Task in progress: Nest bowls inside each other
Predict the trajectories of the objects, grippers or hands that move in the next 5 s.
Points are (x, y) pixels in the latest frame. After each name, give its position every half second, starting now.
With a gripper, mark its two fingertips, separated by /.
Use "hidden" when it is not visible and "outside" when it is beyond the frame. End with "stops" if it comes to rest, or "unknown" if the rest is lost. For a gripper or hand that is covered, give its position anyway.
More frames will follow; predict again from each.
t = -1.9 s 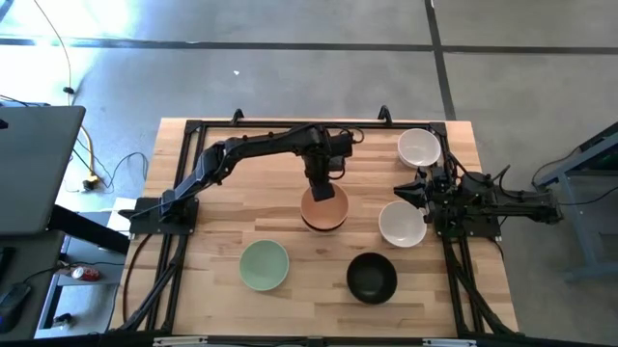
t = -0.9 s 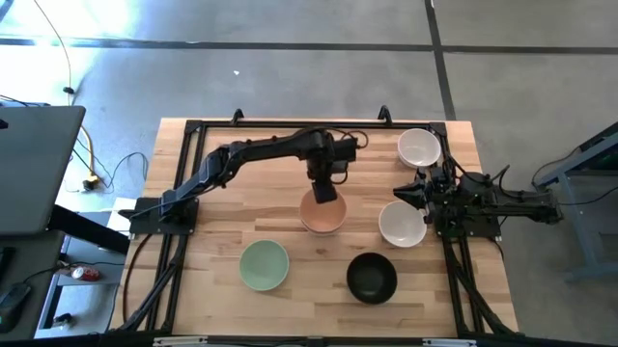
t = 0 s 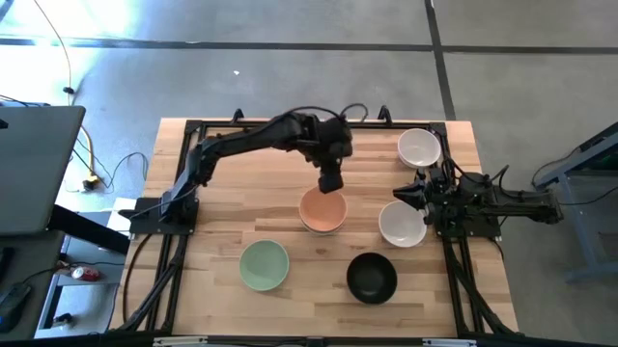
robot's left gripper: (338, 166)/(339, 173) (351, 149)/(352, 157) (351, 149)/(352, 157) (334, 145)/(335, 153) (316, 135)/(318, 144) (283, 158)/(284, 166) (259, 201)/(259, 208) (257, 227)/(257, 234) (257, 239)/(258, 246) (257, 237)/(258, 244) (261, 243)/(262, 250)

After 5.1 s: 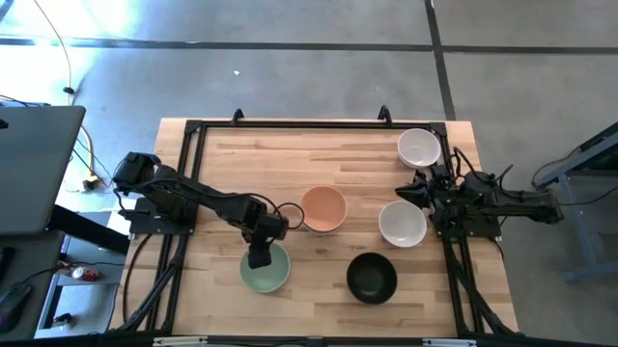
green bowl: (265, 267) (263, 270) (272, 256) (285, 231) (302, 211) (319, 209) (323, 198) (321, 200) (320, 204) stops
robot's left gripper: (262, 244)/(263, 250) (262, 248)/(262, 249) (272, 234)/(272, 234) (283, 208)/(283, 208) (293, 189)/(293, 189) (314, 189)/(314, 189) (316, 177)/(316, 177) (315, 179)/(315, 179) (315, 183)/(315, 183) (315, 182)/(315, 182) (315, 188)/(315, 188)

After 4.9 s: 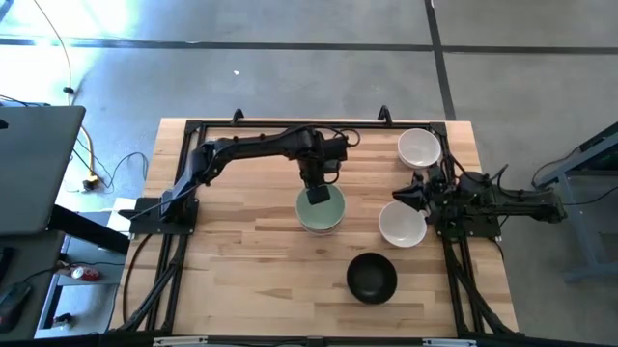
robot's left gripper: (316, 186)/(316, 186) (316, 187)/(317, 189) (326, 180)/(327, 187) (328, 187)/(329, 195) (331, 190)/(331, 199) (331, 193)/(332, 202) (333, 186)/(333, 195) stops
robot's right gripper: (393, 196)/(392, 194) (394, 203)/(394, 201) (411, 197)/(412, 196) (414, 202)/(414, 200) (416, 207)/(418, 202) (413, 208)/(416, 203) (411, 208)/(415, 204) (411, 206)/(415, 202) (407, 208)/(411, 203) (405, 208)/(408, 204) (406, 206)/(406, 206)

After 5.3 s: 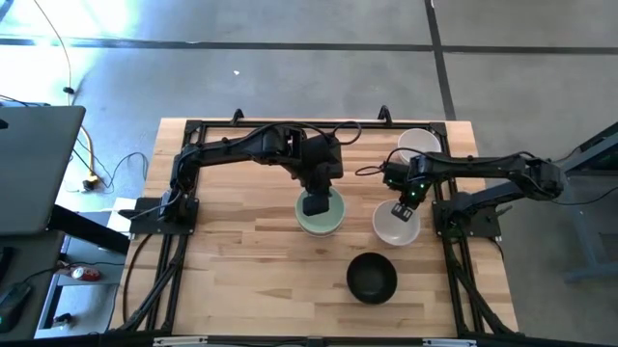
white bowl: (396, 223) (395, 217) (394, 211) (387, 203) (379, 195) (363, 194) (345, 201) (332, 196) (323, 197) (321, 204) (321, 206)
robot's left gripper: (330, 187)/(331, 196) (321, 189)/(322, 198) (304, 178)/(305, 188) (304, 172)/(304, 181) (275, 170)/(276, 181) (264, 162)/(267, 173) (265, 176)/(267, 187) (255, 167)/(259, 177) (251, 166)/(255, 177) stops
robot's right gripper: (406, 206)/(406, 206) (407, 202)/(407, 202) (405, 192)/(405, 192) (399, 180)/(399, 180) (393, 176)/(393, 176) (376, 173)/(376, 173) (358, 184)/(358, 184) (348, 176)/(348, 176) (334, 178)/(334, 178) (335, 181)/(335, 181) (333, 187)/(333, 187)

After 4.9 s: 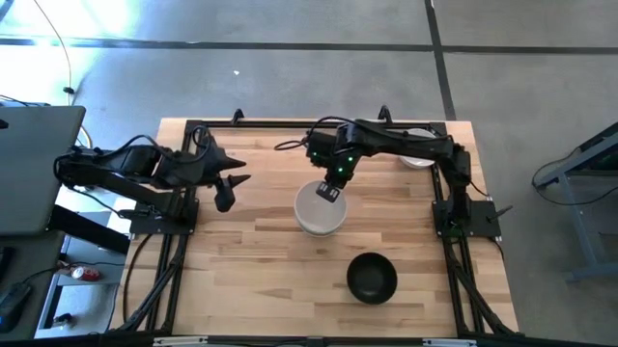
robot's left gripper: (247, 165)/(251, 175) (247, 166)/(251, 177) (247, 167)/(251, 178) (248, 168)/(251, 179) (248, 169)/(251, 180) (251, 169)/(255, 180) (254, 169)/(257, 180) (257, 171)/(261, 181) stops
robot's right gripper: (333, 186)/(333, 186) (334, 187)/(334, 187) (332, 191)/(332, 191) (331, 194)/(334, 189) (328, 191)/(333, 183) (340, 158)/(345, 152) (358, 127)/(365, 122) (387, 133)/(394, 130) (399, 150)/(406, 147) stops

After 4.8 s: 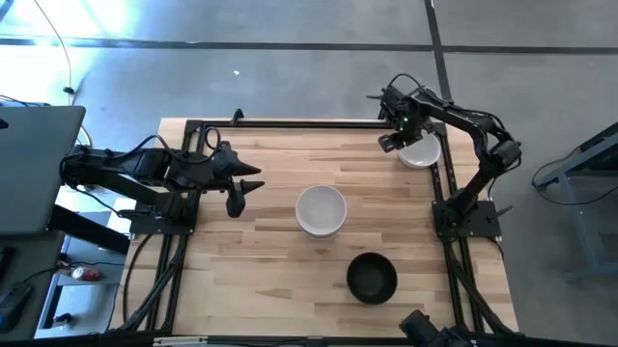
white bowl: (419, 147) (419, 147) (420, 147) (419, 147) (409, 143) (386, 127) (370, 137) (358, 148) (347, 159) (335, 171) (331, 187)
robot's left gripper: (262, 172)/(265, 183) (263, 169)/(266, 179) (264, 168)/(267, 179) (265, 168)/(268, 178) (270, 172)/(273, 183) (269, 165)/(272, 176) (267, 158)/(271, 168) (264, 156)/(268, 166) (248, 156)/(253, 166) (224, 142)/(231, 150) (225, 140)/(232, 148)
robot's right gripper: (398, 149)/(404, 147) (397, 156)/(403, 154) (400, 159)/(401, 159) (401, 158)/(401, 158) (391, 156)/(391, 156) (371, 142)/(371, 142) (358, 152)/(358, 152) (357, 168)/(357, 168) (334, 175)/(334, 175) (330, 189)/(330, 189) (327, 206)/(327, 206)

